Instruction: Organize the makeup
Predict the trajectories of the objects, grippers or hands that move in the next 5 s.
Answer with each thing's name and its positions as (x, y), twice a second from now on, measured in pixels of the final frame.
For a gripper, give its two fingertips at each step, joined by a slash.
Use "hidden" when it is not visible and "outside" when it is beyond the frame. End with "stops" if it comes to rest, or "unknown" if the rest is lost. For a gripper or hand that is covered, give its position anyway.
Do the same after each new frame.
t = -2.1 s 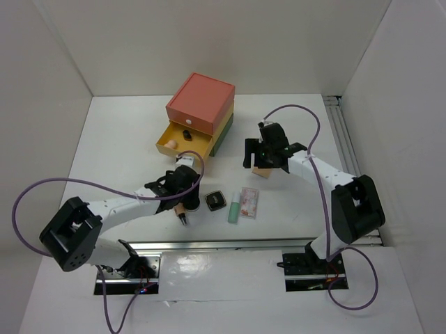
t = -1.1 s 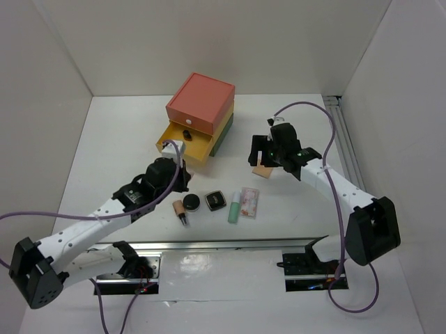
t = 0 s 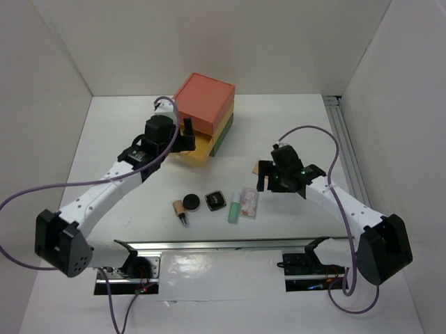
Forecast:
clear pink eyelash case: (249, 202) (249, 202) (248, 202) (245, 191) (226, 165) (189, 138) (189, 144) stops
robot's left gripper: (170, 138)/(193, 137) (166, 197)/(187, 195) (166, 194)/(187, 191) (163, 194)/(184, 190) (158, 192)/(181, 187) (155, 194)/(177, 187) (154, 195)/(176, 188) (155, 193)/(177, 184) (157, 176)/(175, 167) (167, 168)/(183, 163) (173, 161)/(187, 156)
robot's right gripper: (257, 188)/(277, 188) (241, 209)/(260, 208) (240, 205)/(259, 205) (239, 198)/(254, 199) (219, 166)/(233, 157) (180, 149)/(188, 136) (180, 140)/(189, 127) (174, 143)/(187, 123) (201, 67)/(222, 52) (218, 88)/(232, 81) (217, 89)/(223, 85)

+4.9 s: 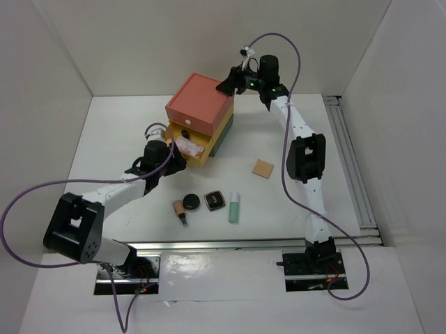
yellow drawer: (186, 142) (202, 126) stops
green drawer: (203, 136) (204, 136) (205, 135) (205, 135) (205, 135) (205, 135) (204, 136) (195, 145) (187, 152) stops
robot's left gripper: (171, 165)/(185, 160) (182, 139)/(198, 134) (175, 150)/(190, 146) (183, 144)/(193, 142) (188, 139)/(195, 138) (192, 142)/(197, 141) (192, 142)/(196, 141) (181, 159)/(185, 158) (168, 172)/(182, 167) (156, 173)/(174, 166) (153, 201)/(172, 190)
robot's right gripper: (216, 89)/(223, 84) (219, 88)/(224, 85) (222, 87)/(227, 84) (222, 88)/(227, 85) (222, 87)/(228, 84) (223, 87)/(228, 84) (223, 87)/(228, 84) (223, 88)/(228, 86) (223, 89)/(228, 86) (224, 88)/(238, 83) (260, 110)/(282, 114)

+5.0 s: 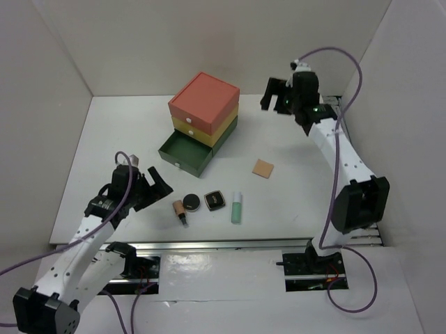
tan square sponge: (263, 168) (263, 168) (262, 168) (254, 170) (218, 168) hidden hidden hidden (194, 159) stops
robot's left gripper: (153, 199)/(171, 189) (150, 212)/(170, 201) (149, 211)/(169, 200) (149, 211)/(169, 199) (148, 210)/(168, 198) (147, 212)/(167, 200) (147, 212)/(167, 200) (147, 213)/(167, 200) (155, 214)/(175, 202) (166, 215)/(184, 206) (167, 217)/(182, 210)
robot's right gripper: (261, 102)/(283, 106) (253, 162)/(275, 168) (252, 166)/(273, 174) (254, 167)/(269, 172) (209, 171)/(225, 165) (180, 152)/(195, 143) (187, 152)/(203, 148) (182, 156)/(203, 151) (178, 145)/(203, 139) (217, 143)/(242, 142) (235, 140)/(261, 143)

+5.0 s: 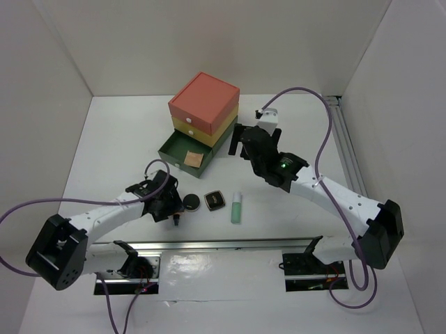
beige foundation tube: (176, 213) (171, 208) (176, 181) (181, 154) (183, 157) hidden (175, 158) (175, 158) hidden hidden hidden
mint green bottle: (236, 208) (236, 208) (236, 208) (236, 208) (236, 208) (236, 208) (235, 205) (231, 194) (215, 177) (200, 168) (185, 159)
robot's left gripper: (167, 217)/(182, 210) (166, 210)/(177, 205) (179, 156)/(189, 150) (179, 151)/(188, 146) (178, 154)/(194, 146) (171, 161)/(192, 152) (159, 203)/(180, 194) (156, 205)/(178, 196) (156, 206)/(178, 197) (155, 210)/(177, 200) (161, 208)/(182, 200)
robot's right gripper: (235, 140)/(260, 143) (238, 142)/(263, 146) (256, 138)/(280, 144) (262, 139)/(286, 146) (260, 147)/(284, 151) (238, 193)/(260, 191) (227, 200)/(245, 199) (231, 198)/(239, 197) (189, 156)/(195, 150) (184, 153)/(188, 147) (173, 153)/(188, 137)

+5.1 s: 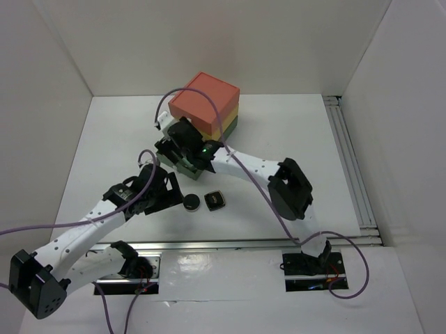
round black-lidded jar: (192, 202) (192, 202) (191, 202) (188, 190) (188, 154) (194, 152) (203, 149) (203, 149) (203, 149) (203, 149) hidden
square black compact: (215, 200) (215, 200) (215, 200) (215, 200) (215, 200) (215, 200) (215, 200) (204, 199) (186, 174) (173, 154) hidden
robot's left gripper: (162, 207)/(184, 199) (175, 205)/(196, 201) (185, 202)/(204, 202) (181, 190)/(199, 189) (178, 156)/(195, 153) (176, 153)/(197, 149) (155, 172)/(178, 164) (144, 196)/(165, 186) (145, 199)/(166, 188) (145, 202)/(165, 189) (145, 204)/(165, 193)
robot's right gripper: (172, 149)/(188, 133) (213, 140)/(237, 130) (232, 150)/(256, 144) (239, 150)/(264, 145) (247, 158)/(271, 154) (244, 180)/(266, 172) (219, 210)/(237, 196) (203, 207)/(219, 195) (188, 183)/(202, 171) (174, 155)/(189, 145) (173, 147)/(189, 139)

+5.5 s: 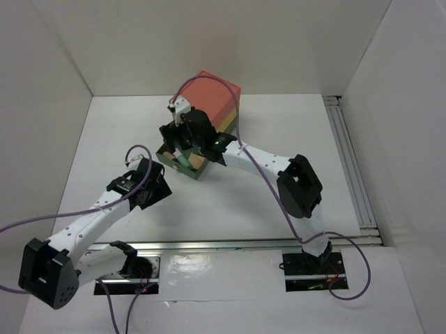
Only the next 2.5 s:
green drawer: (186, 153) (186, 153) (186, 153) (202, 138) (206, 135) (206, 134)
robot's left gripper: (152, 201)/(168, 193) (165, 187)/(173, 183) (172, 179)/(178, 176) (182, 157)/(195, 151) (183, 155)/(199, 146) (149, 158)/(168, 145)
robot's right gripper: (165, 140)/(184, 127) (204, 83)/(222, 75) (216, 83)/(223, 80) (217, 83)/(223, 80) (219, 81)/(225, 78) (227, 65)/(248, 61)

